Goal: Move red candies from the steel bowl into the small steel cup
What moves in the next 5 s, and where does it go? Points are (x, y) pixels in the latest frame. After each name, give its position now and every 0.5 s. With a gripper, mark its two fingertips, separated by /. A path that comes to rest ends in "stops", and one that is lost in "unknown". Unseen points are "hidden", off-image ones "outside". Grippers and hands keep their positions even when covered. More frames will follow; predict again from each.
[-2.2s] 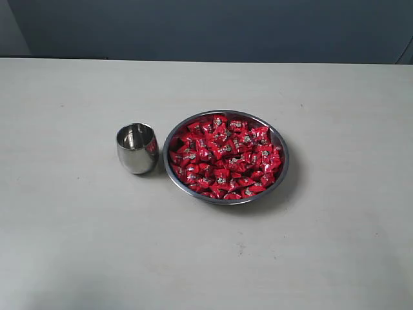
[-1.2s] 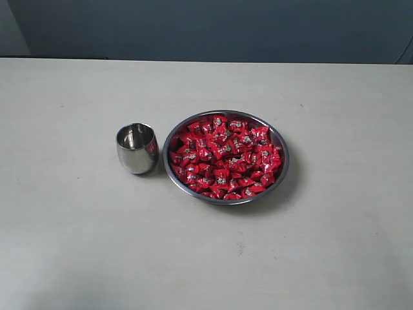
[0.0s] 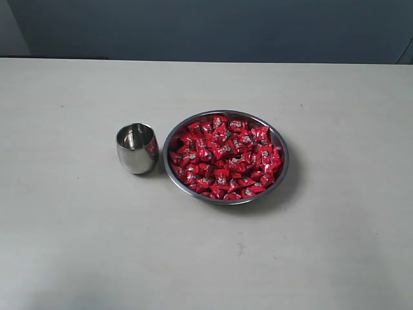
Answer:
red wrapped candy: (245, 138) (245, 138) (245, 138) (245, 138) (245, 138) (245, 138) (244, 139) hidden hidden (115, 112) hidden
robot's right gripper: outside outside (356, 92)/(356, 92) (260, 137)/(283, 124) (249, 137)/(268, 124) (242, 138)/(259, 127) (240, 141)/(250, 135) (245, 128)/(245, 128) (228, 116)/(229, 116) (136, 123)/(136, 123) (126, 116)/(126, 116)

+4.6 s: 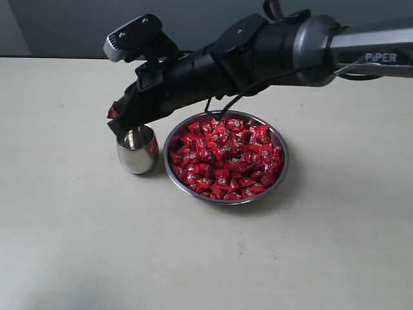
red wrapped candy: (221, 134) (221, 134) (221, 134) (221, 134) (219, 136) (219, 131) (219, 122) (208, 117) (149, 126) (134, 137) hidden
robot's right gripper: (117, 111)/(117, 111) (126, 117)/(126, 117) (124, 131)/(139, 118) (200, 119)/(214, 111) (218, 123)/(233, 117) (217, 130)/(232, 125) (221, 130)/(222, 130) (207, 104)/(208, 103) (138, 113)/(139, 112) (125, 125)/(127, 124) (116, 120)/(133, 109)

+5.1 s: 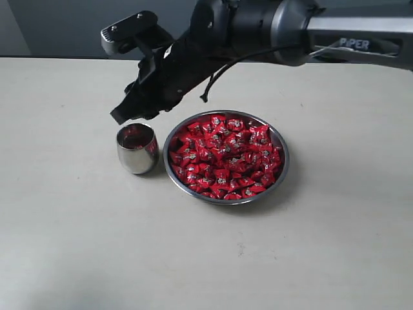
red wrapped candy: (205, 154) hidden hidden hidden hidden (134, 141) hidden hidden hidden hidden hidden
robot's right gripper: (124, 115)/(141, 104) (192, 151)/(207, 139) (194, 163)/(208, 152) (198, 139)/(199, 138) (153, 116)/(154, 116) (133, 130)/(134, 130) (130, 137)/(141, 131) (130, 118)/(150, 106) (204, 130)/(223, 120) (210, 158)/(232, 146) (218, 152)/(219, 152)

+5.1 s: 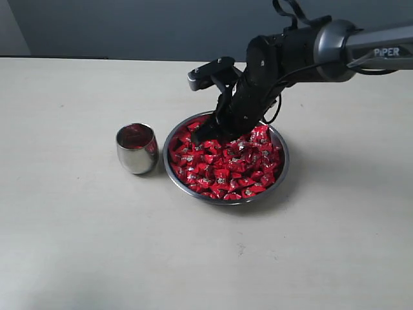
red wrapped candy: (198, 145) (198, 145) (198, 145) (198, 145) (198, 145) (198, 145) (198, 145) hidden (192, 118) hidden hidden
robot's right gripper: (217, 145)/(218, 145) (147, 116)/(147, 116) (128, 130)/(128, 130) (120, 138)/(141, 126) (168, 118)/(187, 109) (190, 130)/(207, 121) (187, 148)/(204, 141) (194, 147)/(195, 147) (190, 120)/(190, 120) (189, 141)/(189, 140) (186, 152)/(197, 147)

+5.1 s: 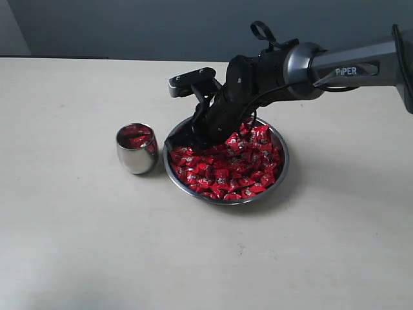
red wrapped candy: hidden (193, 148) hidden hidden (135, 142) (136, 141) stops
robot's right gripper: (190, 149)/(193, 148) (188, 141)/(190, 140) (181, 151)/(198, 144) (169, 111)/(170, 110) (132, 133)/(132, 133) (132, 137)/(133, 136) (130, 140)/(149, 129) (178, 116)/(194, 108) (188, 148)/(203, 140) (176, 167)/(191, 158) (181, 154)/(182, 154)

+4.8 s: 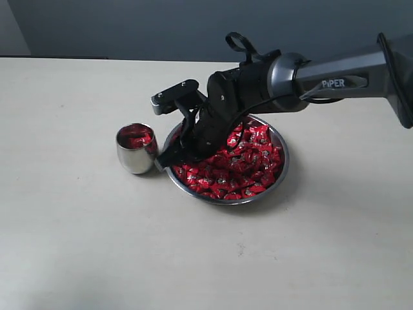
robot's right gripper: (183, 162)/(184, 162) (177, 171)/(194, 161) (181, 144)/(182, 144) (151, 127)/(152, 126) (126, 140)/(143, 130) (165, 135)/(178, 127) (214, 160)/(226, 154) (219, 173)/(231, 166) (228, 154)/(229, 154) (220, 161)/(236, 151) (227, 167)/(228, 166)

